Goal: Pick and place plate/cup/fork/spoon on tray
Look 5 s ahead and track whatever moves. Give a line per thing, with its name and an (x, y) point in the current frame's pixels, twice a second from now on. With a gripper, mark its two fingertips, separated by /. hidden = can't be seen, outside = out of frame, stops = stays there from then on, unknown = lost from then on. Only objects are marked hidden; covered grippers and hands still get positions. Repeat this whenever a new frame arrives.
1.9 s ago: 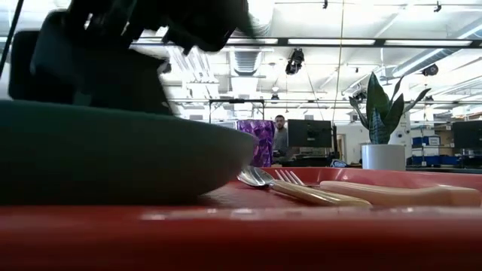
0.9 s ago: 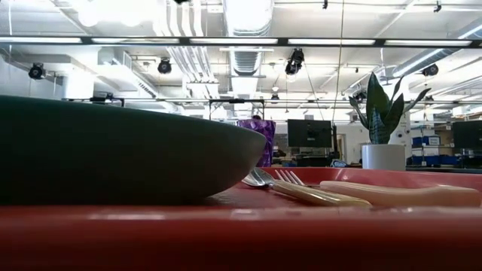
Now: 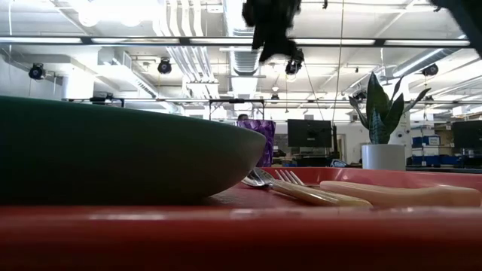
purple faceted cup: (255, 145) (255, 145) (255, 145) (255, 145) (241, 115) (170, 22) (125, 2) (108, 26) (102, 66) (101, 28) hidden
robot's left gripper: outside outside outside outside outside outside outside (73, 42)/(76, 31) (74, 48)/(77, 36) (74, 53)/(77, 42) (85, 94)/(87, 84)
robot's right gripper: (248, 50)/(253, 60) (251, 109)/(258, 114) (254, 115)/(261, 119) (249, 137)/(256, 141) (246, 116)/(246, 116) (205, 4)/(205, 4) outside outside (142, 67)/(142, 67) (144, 9)/(144, 9) outside

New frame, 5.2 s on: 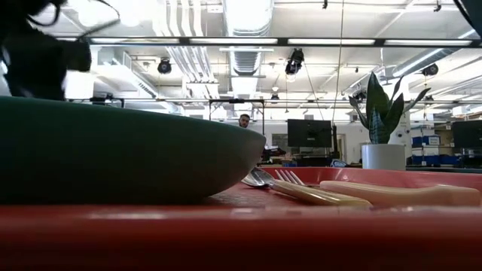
green plate: (114, 152) (118, 152) (162, 152) (186, 152) stops
purple faceted cup: hidden hidden hidden hidden hidden hidden (187, 103) (181, 113) (185, 115) (193, 117) (191, 121)
spoon with wooden handle: (300, 190) (305, 191) (394, 195) (423, 190) stops
fork with peach handle: (377, 192) (382, 193) (428, 191) (447, 187) stops
robot's left gripper: (66, 127)/(67, 121) (65, 171)/(65, 171) (140, 182)/(140, 182) (185, 138)/(185, 138) (138, 65)/(138, 65) (110, 27)/(110, 27) (110, 35)/(110, 35) (118, 43)/(118, 43) stops
robot's right gripper: outside outside outside outside outside (210, 40)/(210, 40) (195, 100)/(195, 100) (189, 101)/(189, 101) (190, 104)/(190, 104) (200, 107)/(200, 107) (196, 106)/(197, 106)

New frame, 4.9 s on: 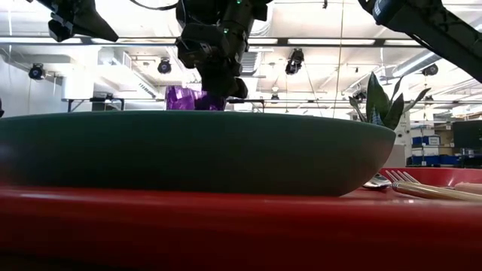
green plate: (186, 152) (186, 152) (186, 152) (186, 152) (186, 152) (186, 152) (186, 152) (186, 152) (186, 152) (199, 153) (229, 156)
purple faceted cup: (194, 119) (179, 129) (179, 129) (179, 129) (179, 129) (179, 129) (179, 129) (179, 129) (179, 129) (178, 130) (176, 132)
red tray: (244, 217) (244, 217) (244, 217) (244, 217) (244, 217) (244, 217) (244, 217) (244, 217) (244, 217) (244, 212) (243, 200)
spoon with wooden handle: (423, 190) (423, 190) (423, 190) (423, 190) (423, 190) (423, 190) (423, 190) (423, 190) (423, 190) (411, 187) (393, 183)
fork with peach handle: (447, 187) (447, 187) (447, 187) (447, 187) (447, 187) (447, 187) (447, 187) (447, 187) (447, 187) (440, 185) (429, 182)
robot's left gripper: (117, 42)/(117, 42) (117, 42)/(117, 42) (110, 67)/(110, 67) (107, 110)/(107, 110) (108, 148)/(108, 148) (99, 163)/(99, 163) (88, 110)/(88, 110) (109, 55)/(109, 55) (110, 49)/(110, 49) (113, 48)/(113, 48) (115, 46)/(115, 46)
robot's right gripper: (199, 107)/(199, 107) (184, 91)/(188, 96) outside outside outside outside outside (384, 65)/(384, 65) (389, 143)/(389, 143) (395, 185)/(395, 185) (353, 179)/(353, 179)

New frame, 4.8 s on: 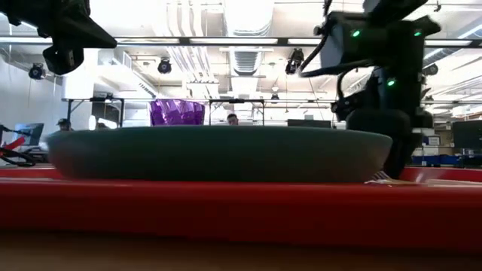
green plate: (219, 155) (245, 157) (245, 157) (246, 157) (246, 157) (227, 158) (221, 158) stops
red tray: (244, 204) (242, 193) (242, 193) (242, 192) (242, 192) stops
fork with peach handle: (429, 182) hidden hidden hidden hidden (354, 176) (346, 175) stops
robot's left gripper: (115, 46)/(115, 46) (115, 47)/(115, 47) (115, 69)/(115, 69) (121, 128)/(121, 128) (124, 159)/(124, 159) (130, 163)/(130, 163) (150, 108)/(150, 108) (118, 42)/(118, 42) outside outside outside
robot's right gripper: (371, 183)/(371, 183) (343, 177)/(343, 177) (306, 143)/(306, 143) (269, 11)/(269, 11) outside outside outside outside outside outside outside

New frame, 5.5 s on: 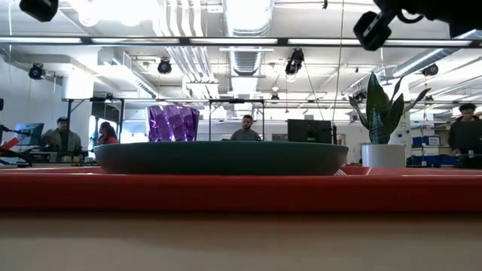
robot's left gripper: outside outside outside outside outside outside (78, 9)/(78, 9) (83, 12)/(83, 12) (99, 47)/(99, 47) (98, 51)/(98, 51) (94, 48)/(94, 48)
robot's right gripper: outside (384, 7)/(383, 7) outside (384, 17)/(384, 17) (385, 26)/(385, 26) (416, 2)/(416, 3) (417, 13)/(417, 13) (408, 28)/(408, 28) (375, 70)/(375, 70) (368, 90)/(368, 90) (371, 79)/(371, 79)

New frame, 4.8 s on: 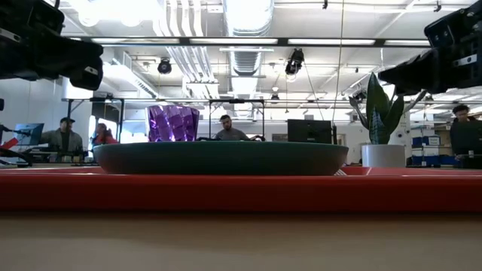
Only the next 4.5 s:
robot's right gripper: (369, 88)/(369, 88) (371, 78)/(371, 78) stops

